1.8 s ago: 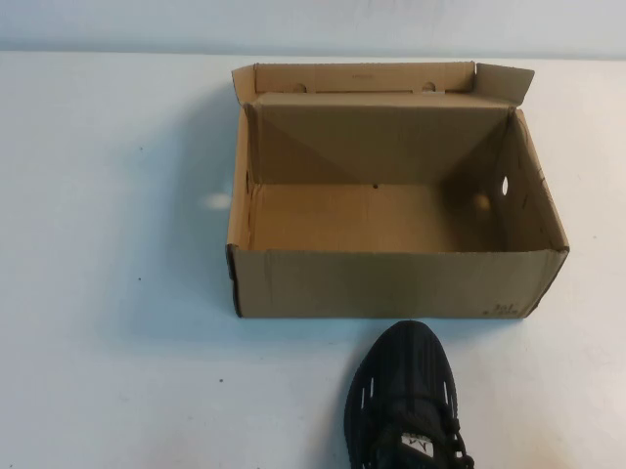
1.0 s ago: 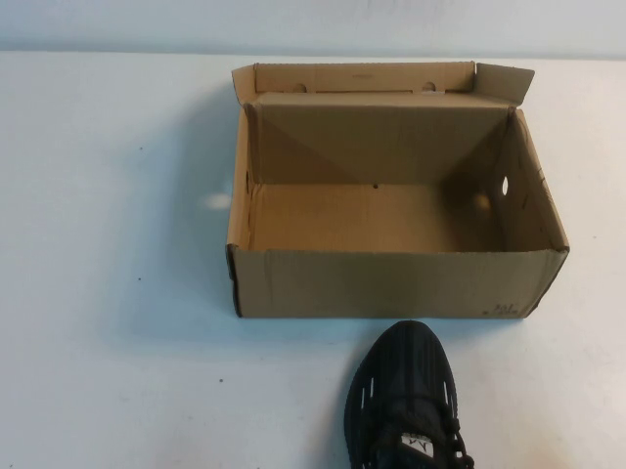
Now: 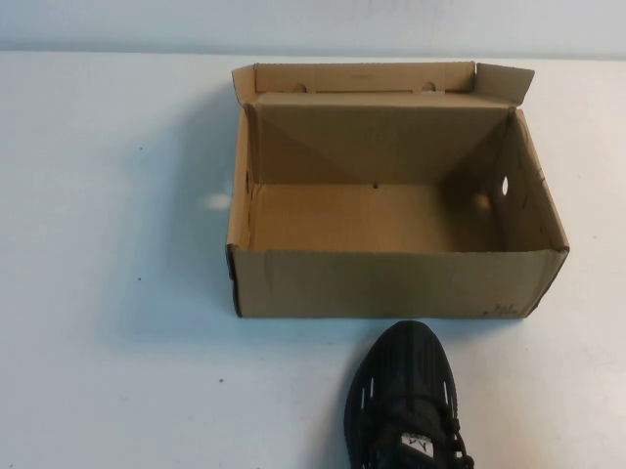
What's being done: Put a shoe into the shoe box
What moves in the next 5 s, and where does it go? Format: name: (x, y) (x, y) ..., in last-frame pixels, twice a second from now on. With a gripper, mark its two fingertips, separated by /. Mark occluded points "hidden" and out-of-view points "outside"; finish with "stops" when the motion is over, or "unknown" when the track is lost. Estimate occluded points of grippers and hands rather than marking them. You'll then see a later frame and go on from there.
black sneaker: (407, 415) (407, 415) (407, 415) (407, 415) (407, 415) (407, 415) (407, 415) (407, 415) (393, 408) (347, 373) (293, 315)
robot's left gripper: outside outside outside outside outside outside (33, 338)/(33, 338) (34, 338)/(34, 338) (36, 338)/(36, 338) (78, 327)/(84, 329) (57, 224)/(121, 269)
robot's right gripper: outside outside outside outside outside (557, 372)/(557, 372) (428, 467)/(441, 422) (407, 467)/(421, 422) (403, 426)/(404, 425) (348, 336)/(349, 335) (350, 226)/(351, 224)

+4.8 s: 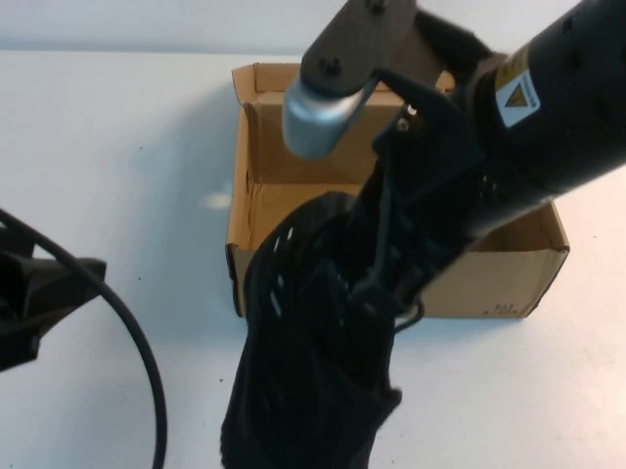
black sneaker: (311, 344) (266, 272) (241, 223) (243, 206) (229, 212) (229, 200) (236, 203) (239, 216) (245, 227) (240, 243) (264, 296)
robot's left gripper: (45, 248)/(98, 276) (90, 215)/(148, 279) (84, 189)/(143, 260) (107, 183)/(162, 244) (109, 175)/(163, 232) (166, 177)/(217, 232) (170, 185)/(192, 206) (179, 197)/(182, 200) (175, 210)/(177, 213) (163, 223)/(164, 227) (193, 296)/(194, 300)
robot's right gripper: (344, 252)/(344, 251) (314, 194)/(316, 193) (249, 130)/(250, 129) (253, 119)/(254, 119) (243, 125)/(244, 124) (250, 117)/(251, 117) (227, 109)/(228, 109) (207, 116)/(218, 109) (178, 119)/(218, 55) (293, 72)/outside (337, 319)/(351, 238)

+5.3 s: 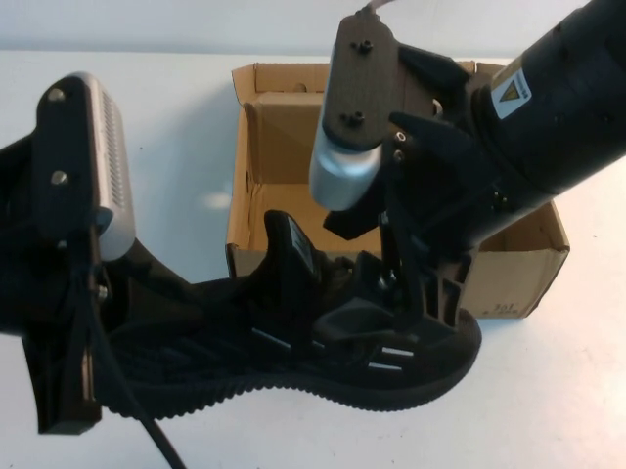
black sneaker: (282, 334) (286, 335) (291, 336) (295, 337) (330, 272) (364, 207) (390, 161) (389, 188) (384, 186) (380, 180) (378, 185)
robot's left gripper: (203, 311)/(203, 316) (204, 318)/(205, 322) (205, 292)/(206, 296) (188, 198)/(235, 275) (128, 129)/(187, 168) (137, 215)/(138, 215) (129, 232)/(130, 232) (130, 252)/(131, 252) stops
robot's right gripper: (322, 325)/(336, 243) (293, 345)/(308, 272) (298, 299)/(299, 294) (316, 302)/(316, 298) (407, 199)/(408, 196) (415, 120)/(416, 117) (384, 129)/(385, 126) (383, 164)/(384, 162) (378, 150)/(379, 148) (370, 164)/(371, 162) (364, 171)/(374, 152)

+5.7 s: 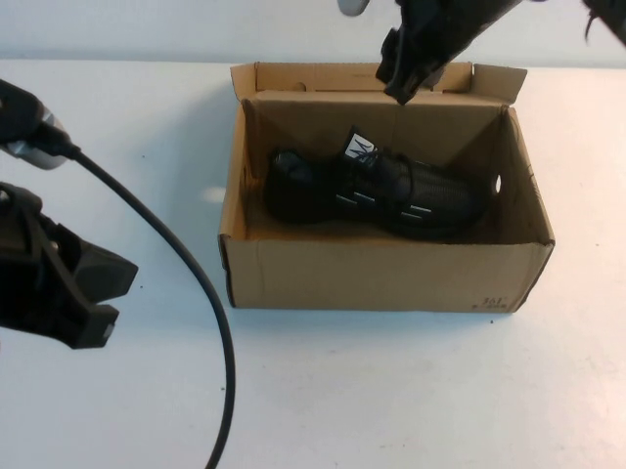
robot's left gripper: (129, 268)/(129, 269) (64, 258)/(64, 259) outside outside outside outside/(0, 244) (0, 245)/(1, 246) outside outside outside outside
robot's right gripper: (388, 76)/(402, 53) (435, 15)/(435, 15) outside outside outside outside stops

